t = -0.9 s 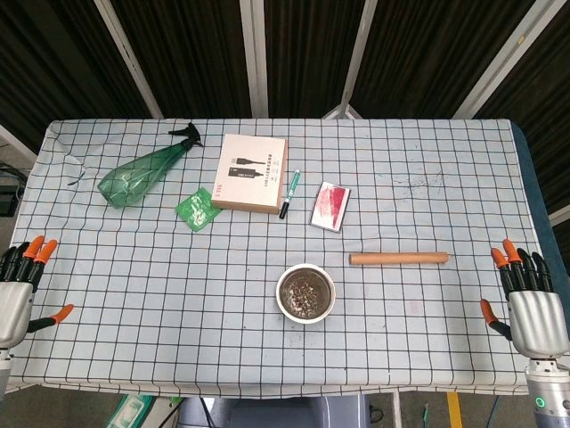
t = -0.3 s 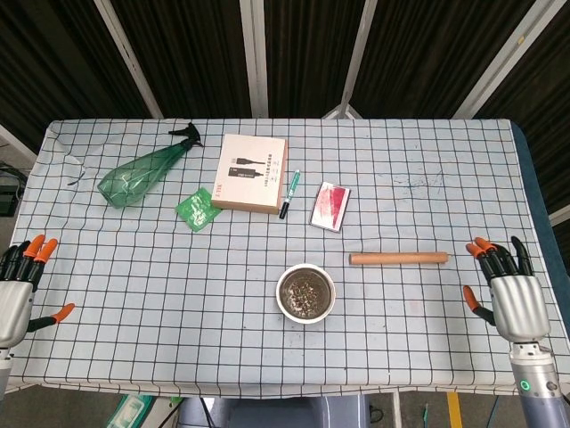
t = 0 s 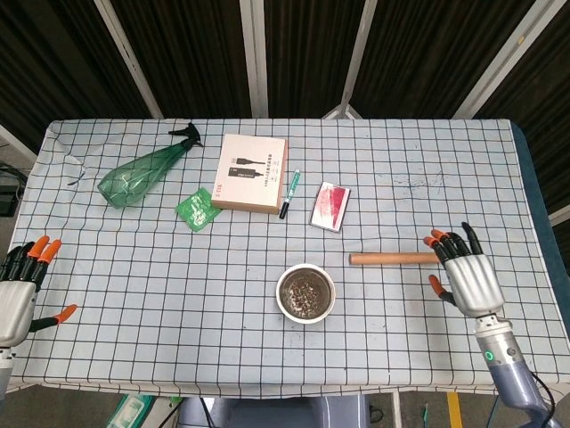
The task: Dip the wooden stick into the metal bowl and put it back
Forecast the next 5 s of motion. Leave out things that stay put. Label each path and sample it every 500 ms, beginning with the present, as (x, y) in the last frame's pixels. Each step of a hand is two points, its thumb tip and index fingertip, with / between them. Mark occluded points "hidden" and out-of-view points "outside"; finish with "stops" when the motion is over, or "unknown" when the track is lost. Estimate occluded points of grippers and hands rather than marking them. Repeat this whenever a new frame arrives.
wooden stick: (399, 259) (399, 259) (399, 259) (399, 258) (399, 258) (400, 259) (399, 259) (398, 254) (400, 240) (378, 251) (324, 283)
right robot hand: (431, 276)/(426, 240) (380, 271)/(370, 243) (365, 265)/(359, 244) (364, 265)/(357, 245) (368, 264)/(362, 247) (370, 265)/(364, 249) (370, 264)/(366, 249) (372, 255)/(372, 241) (388, 235)/(391, 218) (376, 248)/(384, 226) (326, 283)/(329, 259)

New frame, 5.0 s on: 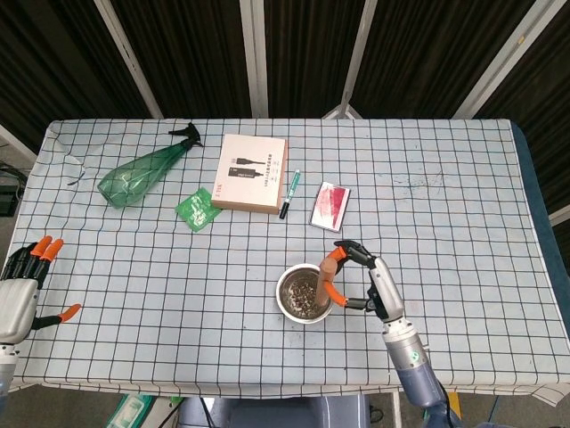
wooden stick: (324, 283) (315, 274) (313, 273) (308, 278) (309, 280) (310, 282) (325, 272) (398, 241) (459, 226) (423, 251) (422, 248)
right robot hand: (326, 283)/(329, 259) (317, 275)/(317, 254) (314, 274)/(317, 255) (308, 281)/(310, 261) (308, 282)/(309, 262) (308, 285)/(311, 265) (321, 276)/(323, 255) (379, 242)/(383, 224) (433, 229)/(437, 211) (416, 267)/(409, 217) (433, 285)/(425, 235)

